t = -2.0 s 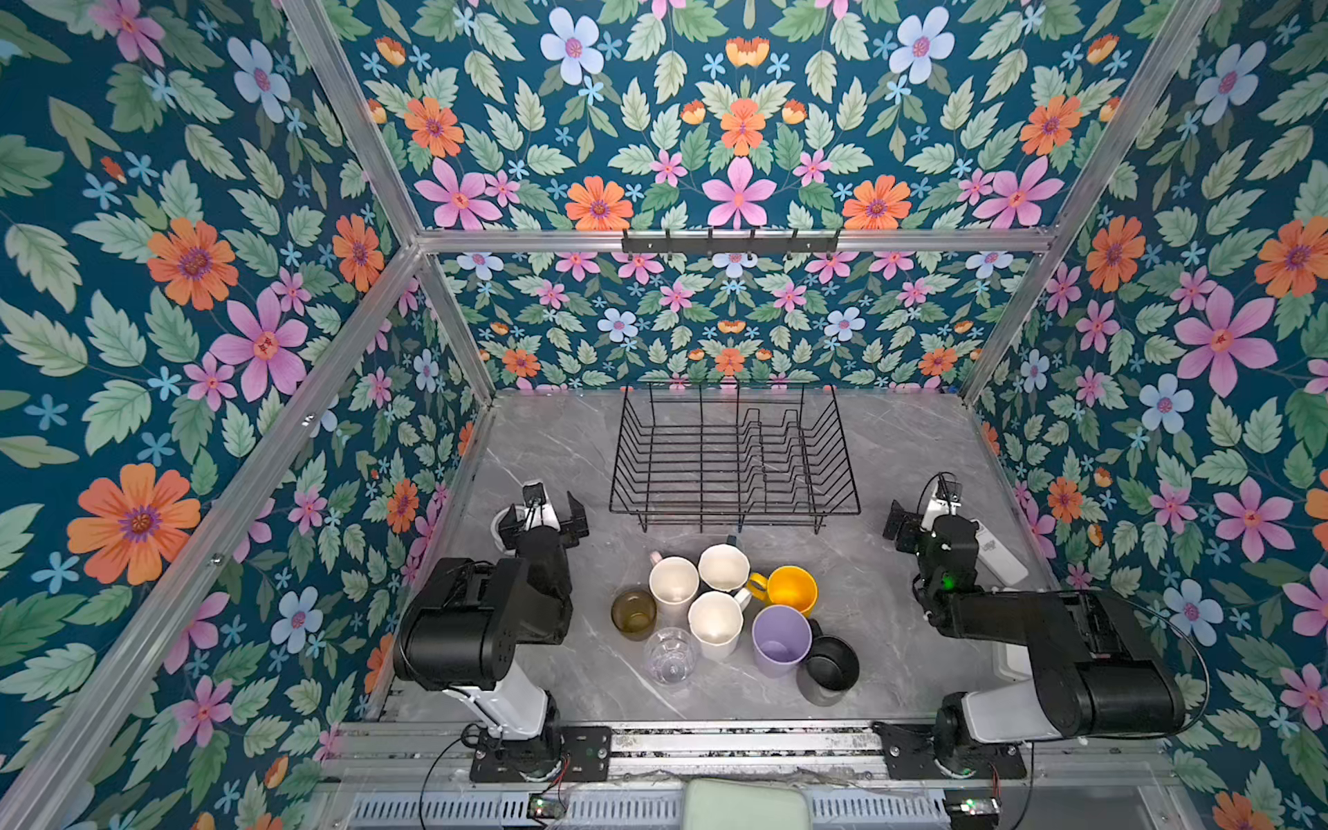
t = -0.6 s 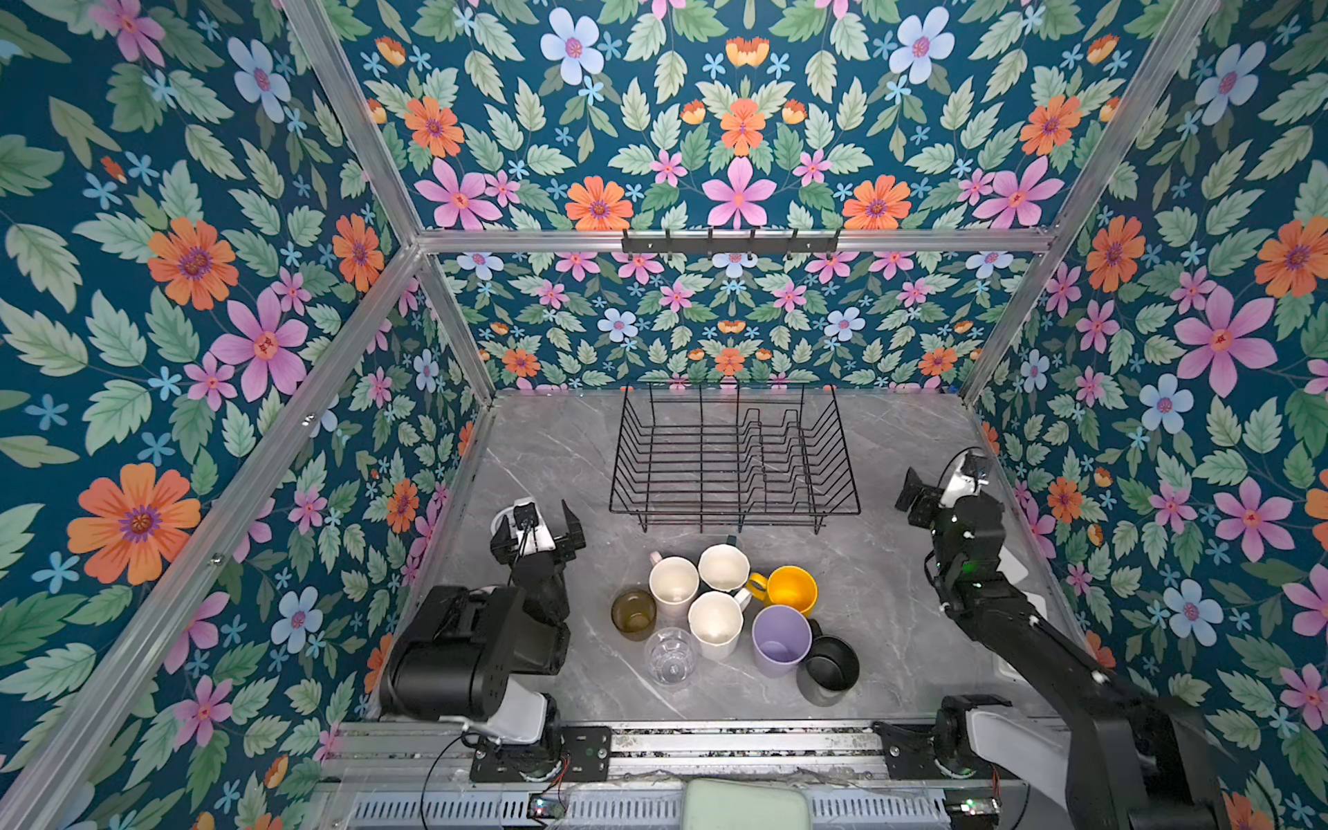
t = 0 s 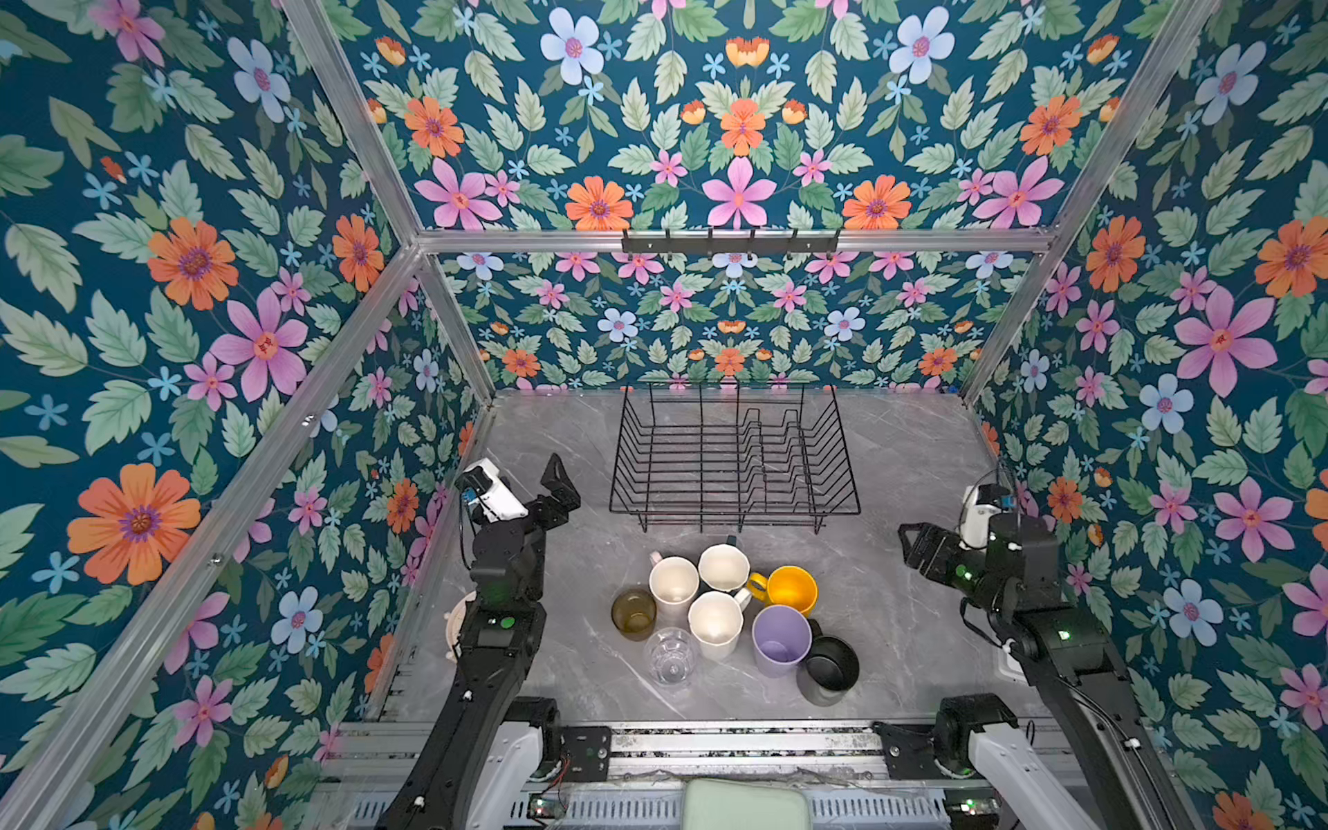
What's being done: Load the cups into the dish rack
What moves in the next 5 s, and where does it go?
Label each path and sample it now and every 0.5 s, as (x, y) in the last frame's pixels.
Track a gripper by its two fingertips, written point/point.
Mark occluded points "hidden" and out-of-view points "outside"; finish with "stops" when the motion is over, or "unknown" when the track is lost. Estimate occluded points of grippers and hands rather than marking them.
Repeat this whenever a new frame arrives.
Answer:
black mug: (828, 668) (828, 668) (828, 668) (829, 666) (838, 639) (858, 590) (824, 533) (750, 502) (708, 495) (673, 500) (650, 507)
robot's left gripper: (503, 479)/(552, 457) (516, 485)/(564, 465) (514, 485)/(563, 465) (514, 488)/(562, 467) (513, 490)/(561, 467) (524, 482)/(568, 460) (609, 467)/(636, 476) (639, 483)/(648, 506) (644, 486)/(645, 516) (648, 491)/(646, 525) (650, 493)/(647, 530)
robot's right gripper: (901, 526)/(942, 541) (861, 603)/(899, 606) (846, 645)/(878, 643) (842, 652)/(861, 652) (861, 651)/(865, 651) (894, 613)/(898, 613) (851, 532)/(855, 532) (777, 501)/(779, 500) (733, 486)/(734, 485) (700, 492)/(701, 491) (677, 498)/(678, 497)

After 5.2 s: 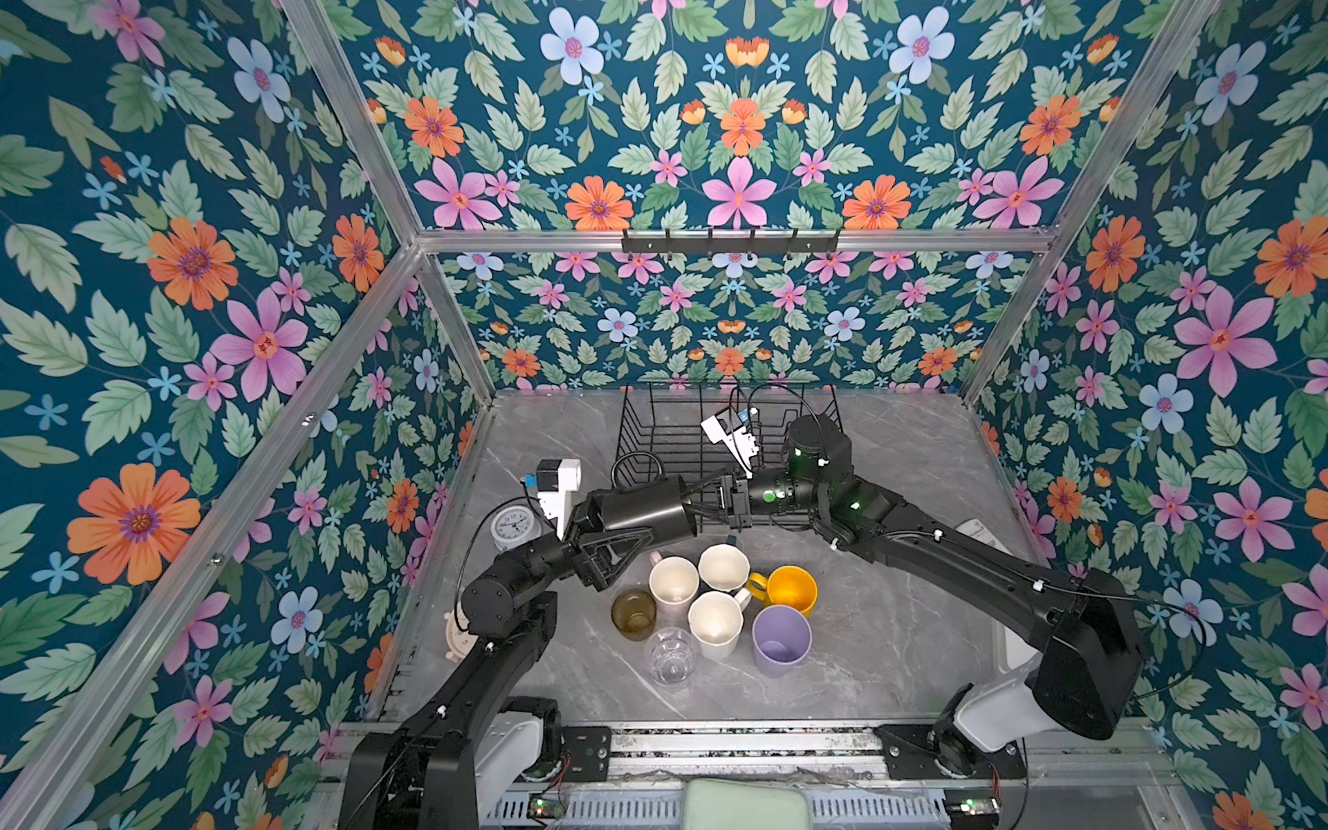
black mug: (643, 508) (641, 509) (643, 498) (645, 461) (649, 426) stops
robot's left gripper: (651, 494)/(648, 530) (652, 496)/(650, 524) (654, 492)/(651, 522) (643, 429)/(655, 449) (648, 416)/(684, 414) (643, 428)/(682, 432) (648, 422)/(686, 427) (642, 431)/(677, 435) (643, 431)/(679, 434) (637, 427)/(679, 431) (632, 413)/(678, 415)
robot's right gripper: (673, 498)/(674, 497) (668, 500)/(669, 499) (670, 493)/(672, 489) (750, 492)/(778, 480) (826, 531)/(866, 524) (834, 546)/(876, 541) (833, 556)/(876, 550) stops

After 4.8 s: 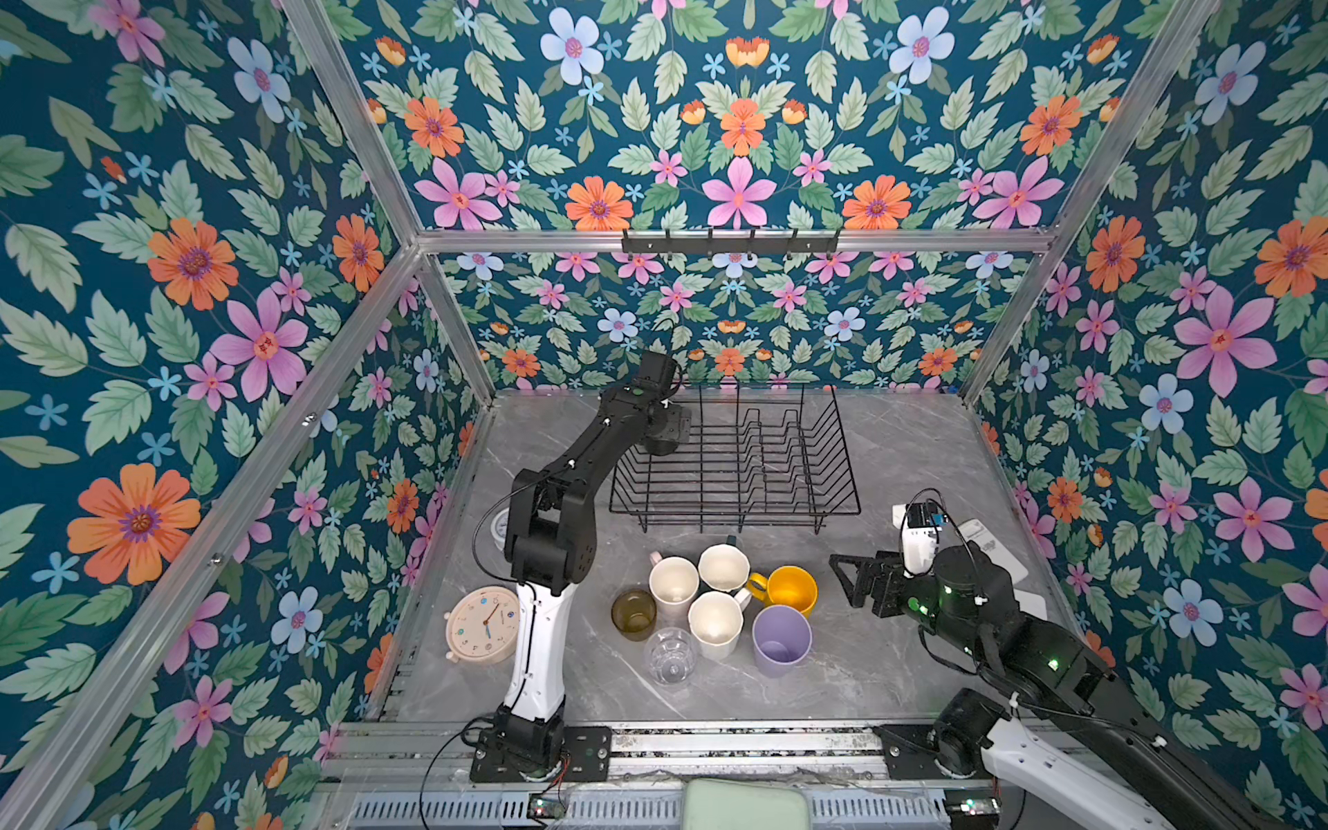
yellow mug: (789, 591) (789, 591) (789, 591) (789, 591) (797, 589) (815, 580) (831, 565) (797, 534) (762, 512) (743, 508) (718, 519)
robot's left gripper: (636, 424)/(680, 427) (611, 410)/(663, 409) (585, 460)/(636, 452) (576, 461)/(627, 451) (570, 462)/(621, 451) (566, 464)/(618, 452) (607, 457)/(652, 456) (681, 473)/(702, 502) (692, 485)/(704, 523) (695, 488)/(702, 531) (697, 492)/(701, 538)
robot's right gripper: (829, 560)/(872, 557) (819, 570)/(859, 568) (811, 585)/(840, 583) (801, 587)/(824, 585) (811, 585)/(820, 584) (846, 590)/(850, 590) (870, 576)/(873, 577) (821, 540)/(824, 541) (787, 516)/(788, 517) (765, 511)/(765, 511) (739, 520)/(740, 520)

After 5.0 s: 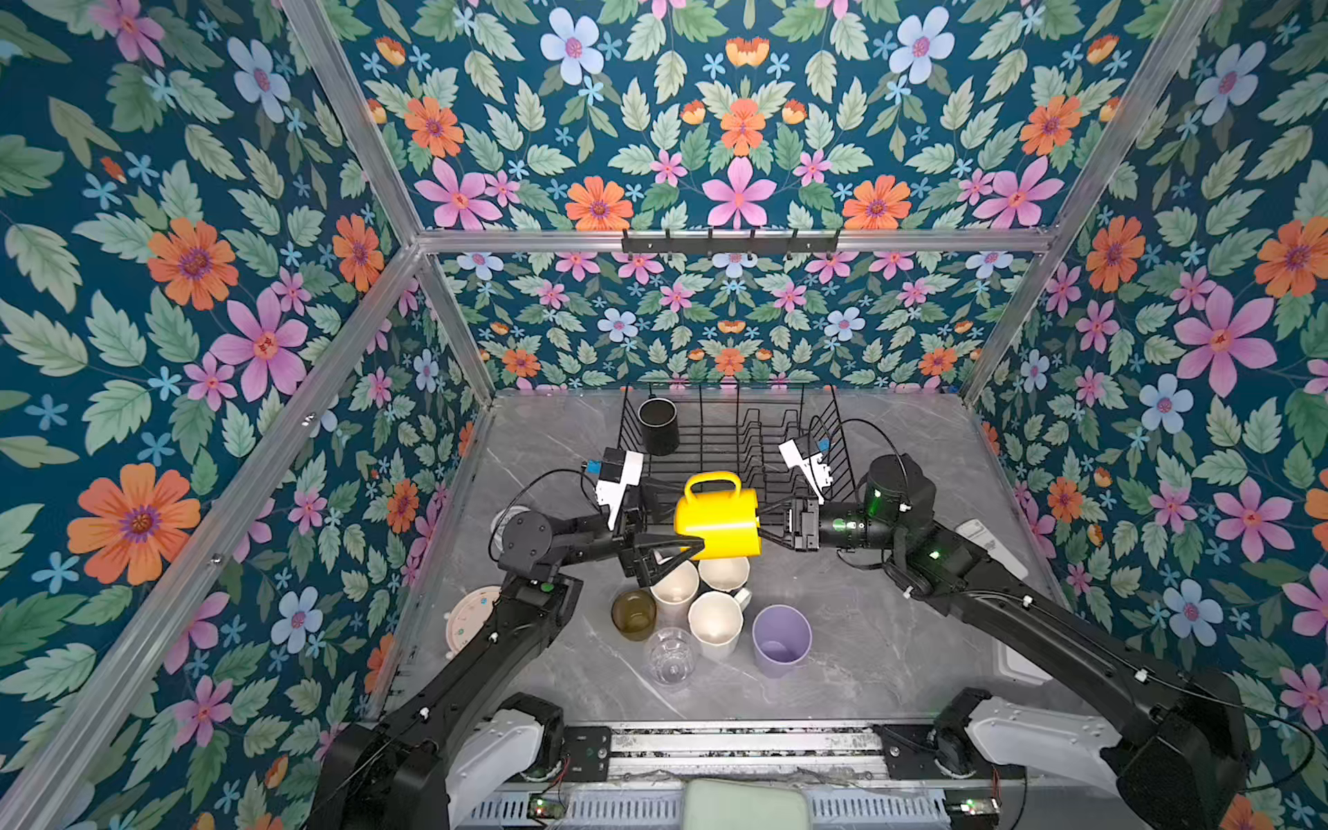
yellow mug: (718, 519) (699, 516) (689, 515) (685, 513) (687, 513) (688, 500) (695, 447) (701, 417) (703, 421) stops
robot's left gripper: (697, 492)/(701, 538) (698, 496)/(697, 543) (697, 497)/(697, 540) (697, 497)/(697, 536) (698, 497)/(697, 536) (697, 481)/(702, 523) (685, 437)/(714, 454) (690, 414)/(729, 423) (680, 417)/(717, 428) (686, 418)/(722, 429) (688, 424)/(723, 436)
robot's right gripper: (739, 520)/(740, 520) (718, 516)/(718, 516) (708, 512)/(709, 513) (706, 512)/(706, 512) (709, 511)/(709, 512) (738, 501)/(744, 502) (802, 529)/(825, 525) (817, 550)/(845, 548) (819, 564)/(848, 563) (816, 573)/(844, 573) (816, 573)/(843, 574)

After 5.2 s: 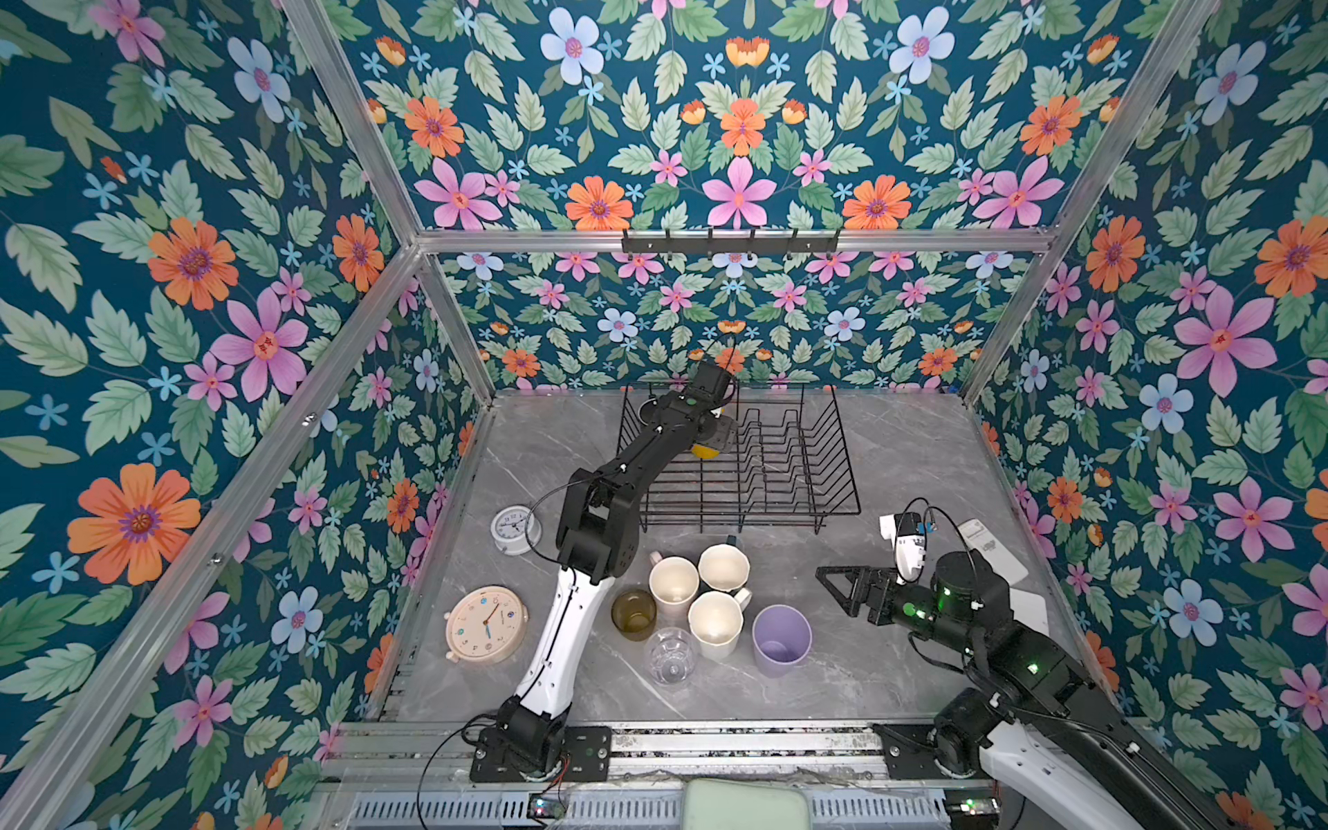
purple plastic cup: (780, 639) (780, 639) (780, 639) (780, 639) (780, 639) (780, 639) (780, 639) (785, 637) (800, 624) (816, 591) (802, 556)
robot's left gripper: (689, 424)/(724, 435) (688, 425)/(723, 435) (685, 415)/(728, 426) (662, 403)/(711, 407) (597, 463)/(648, 454) (583, 469)/(633, 454) (580, 473)/(629, 458) (579, 473)/(628, 458) (578, 474)/(628, 458) (603, 470)/(651, 463) (683, 473)/(707, 502)
robot's right gripper: (816, 573)/(843, 574) (816, 573)/(844, 574) (820, 571)/(849, 574) (826, 580)/(858, 583) (809, 607)/(837, 602) (799, 631)/(828, 622) (792, 630)/(815, 622) (798, 627)/(807, 624) (817, 623)/(820, 622) (855, 589)/(858, 589) (826, 545)/(828, 545)

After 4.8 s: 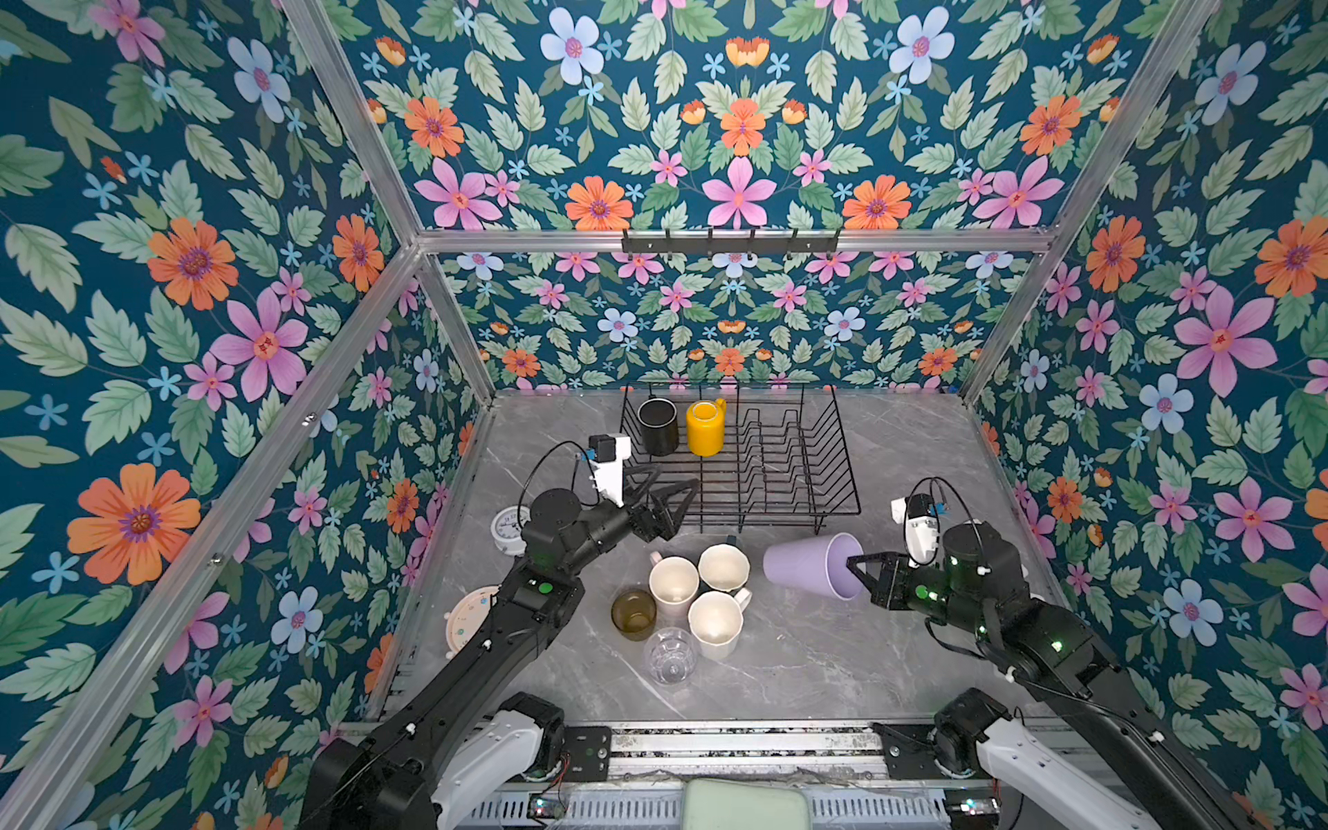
purple plastic cup: (816, 566) (787, 544) (759, 525) (742, 522) (727, 518) (717, 512) (714, 504) (711, 496) (718, 458) (734, 395) (743, 405)
robot's left gripper: (657, 464)/(693, 479) (694, 485)/(710, 523) (702, 493)/(709, 536) (705, 494)/(709, 538) (705, 497)/(707, 542) (706, 499)/(707, 545) (708, 499)/(708, 539) (709, 500)/(709, 531) (701, 443)/(717, 466) (716, 378)/(746, 385) (723, 400)/(755, 407)
robot's right gripper: (846, 565)/(849, 565) (808, 528)/(809, 529) (795, 518)/(796, 519) (780, 518)/(780, 518) (758, 508)/(759, 508) (749, 504)/(749, 504) (740, 505)/(741, 505) (743, 508)/(744, 508) (794, 519)/(815, 518) (824, 558)/(856, 561) (837, 579)/(870, 586)

